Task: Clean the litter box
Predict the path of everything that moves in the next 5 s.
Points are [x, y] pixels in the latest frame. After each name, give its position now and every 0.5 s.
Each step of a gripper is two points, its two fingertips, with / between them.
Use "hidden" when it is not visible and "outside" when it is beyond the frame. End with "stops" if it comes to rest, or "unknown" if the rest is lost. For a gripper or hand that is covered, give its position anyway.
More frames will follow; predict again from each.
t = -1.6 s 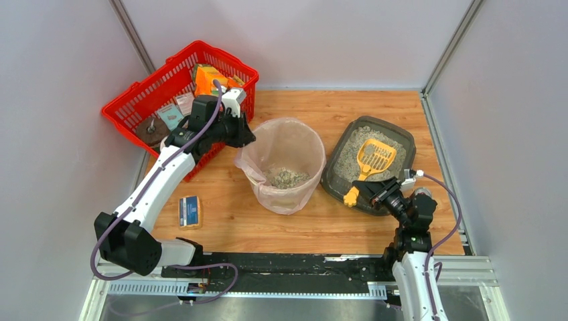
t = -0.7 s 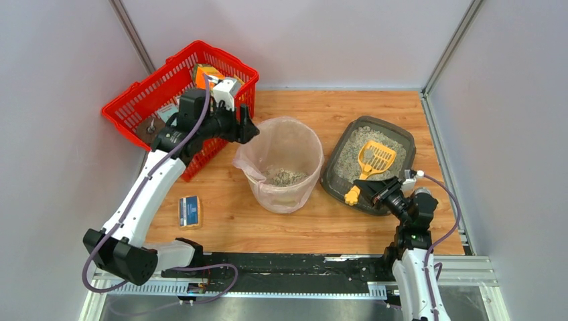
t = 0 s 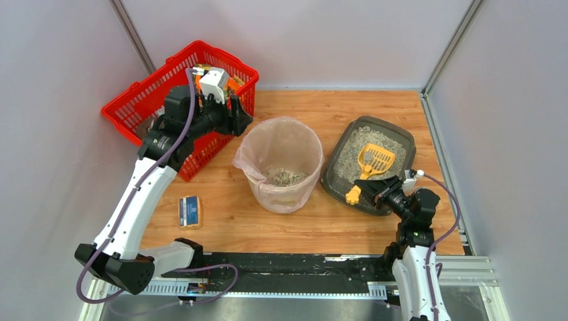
yellow slotted litter scoop: [372, 166] [374, 166] [375, 166] [377, 162] [369, 146] [337, 123] [313, 135] [295, 149] [294, 155] [289, 154] [294, 163]
robot's right gripper: [355, 180]/[355, 181] [355, 181]/[355, 182] [357, 180]/[357, 181] [361, 174]/[361, 175] [361, 165]/[361, 166] [326, 146]/[326, 147] [304, 163]/[305, 163] [302, 182]/[304, 181] [305, 179]/[307, 178] [307, 172]/[308, 170] [319, 187]/[320, 186]

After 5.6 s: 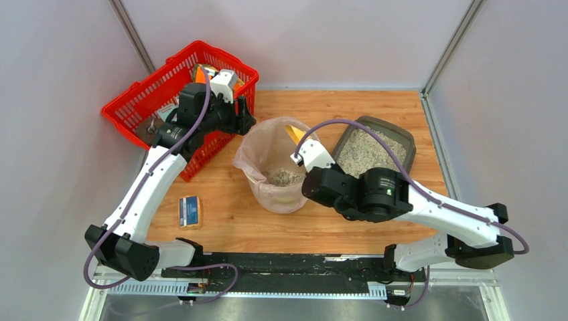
yellow slotted litter scoop: [308, 154] [304, 161] [329, 138] [377, 141] [362, 156] [357, 158] [351, 157] [335, 165] [326, 169] [323, 168] [319, 166]
robot's left gripper: [240, 117]/[255, 121] [240, 117]/[255, 121] [241, 117]/[256, 120] [242, 117]/[257, 121] [249, 117]/[262, 123] [271, 124]/[282, 134] [303, 134]/[312, 144] [317, 136]/[327, 145] [326, 149]/[326, 149] [323, 151]/[323, 151] [314, 148]/[314, 148]
robot's right gripper: [326, 181]/[328, 179] [326, 194]/[328, 193] [332, 168]/[334, 167] [355, 166]/[356, 167] [345, 173]/[345, 174] [343, 176]/[343, 177] [341, 188]/[341, 188] [331, 201]/[331, 201] [325, 205]/[325, 205] [328, 197]/[341, 192] [322, 194]/[343, 184]

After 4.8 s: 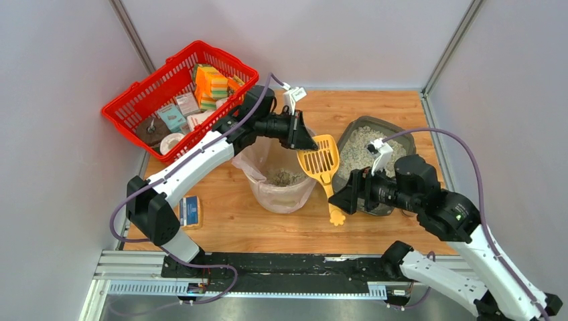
yellow slotted litter scoop: [321, 167] [317, 165] [322, 160] [343, 165] [368, 178] [359, 164] [358, 154] [358, 150] [361, 148] [364, 147] [366, 146]
robot's left gripper: [318, 148]/[318, 148] [313, 148]/[313, 148] [310, 146]/[313, 146] [284, 120]/[296, 125] [250, 121]/[268, 128] [241, 119]/[259, 125] [239, 119]/[258, 124] [240, 120]/[258, 125] stops
robot's right gripper: [329, 199]/[346, 191] [316, 193]/[337, 184] [323, 188]/[329, 186] [370, 171]/[376, 172] [370, 193]/[375, 194] [359, 173]/[365, 173] [358, 166]/[363, 167] [359, 166]/[363, 167] [360, 164]/[365, 164] [363, 166]/[367, 166] [365, 164]/[370, 164]

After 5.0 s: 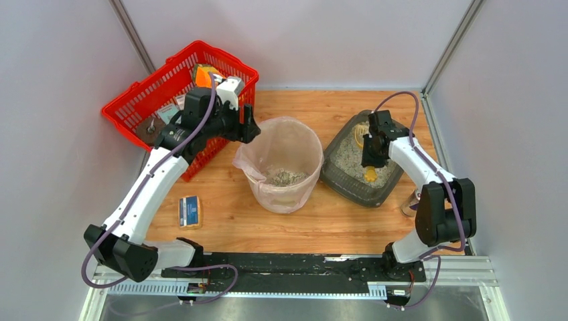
yellow slotted litter scoop: [367, 146] [368, 152] [364, 163] [362, 165] [361, 166] [362, 163] [359, 145] [329, 137] [310, 139] [307, 137] [304, 138]
robot's left gripper: [242, 125]/[259, 130] [239, 132]/[257, 137] [237, 132]/[255, 136] [237, 132]/[255, 136] [237, 132]/[255, 137] [239, 136]/[256, 140] [248, 140]/[251, 141] stops
robot's right gripper: [365, 165]/[370, 166] [363, 177]/[369, 177] [364, 185]/[369, 185] [363, 186]/[369, 187] [359, 187]/[364, 188] [361, 188]/[367, 188] [365, 173]/[371, 173] [337, 159]/[343, 157] [330, 166]/[334, 161] [334, 154]/[337, 149] [332, 147]/[334, 143]

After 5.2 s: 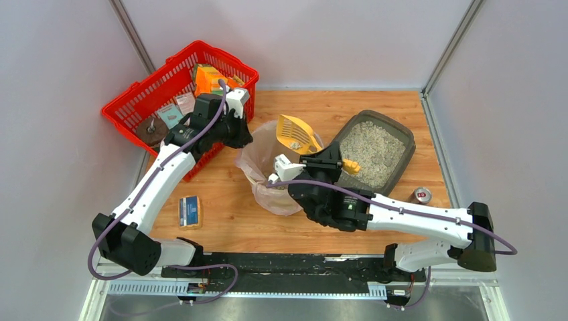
yellow slotted litter scoop: [304, 139] [306, 149] [311, 144] [313, 153] [314, 148] [312, 144] [320, 135] [349, 128] [369, 135] [374, 144] [371, 149]
robot's right gripper: [334, 148]/[335, 144] [335, 158]/[335, 154] [340, 151]/[341, 147] [341, 160]/[341, 156] [343, 161]/[343, 157] [343, 153]/[344, 149] [344, 155]/[347, 151] [356, 152]/[362, 150] [363, 159]/[368, 160] [368, 170]/[373, 172] [368, 164]/[373, 166]

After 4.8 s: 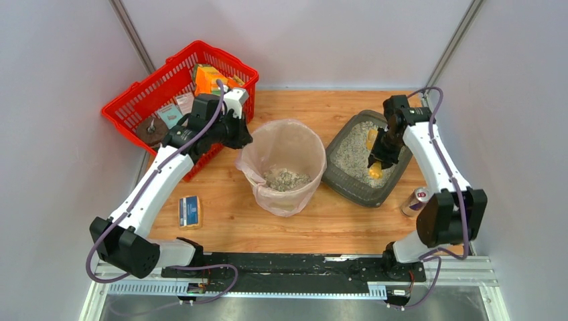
yellow slotted litter scoop: [375, 149] [367, 149] [363, 142] [363, 137] [364, 134] [365, 132] [365, 132] [366, 132] [368, 132] [370, 135] [372, 144]
dark grey litter box: [368, 159] [368, 159] [368, 158] [369, 153] [369, 149] stops
robot's right gripper: [370, 166]/[375, 168] [365, 166]/[370, 167] [362, 158]/[367, 159] [363, 156]/[368, 157] [365, 152]/[370, 152] [366, 150]/[371, 150] [367, 148]/[371, 148] [366, 149]/[371, 149] [368, 152]/[373, 152] [368, 155]/[373, 156] [367, 168]/[372, 169]

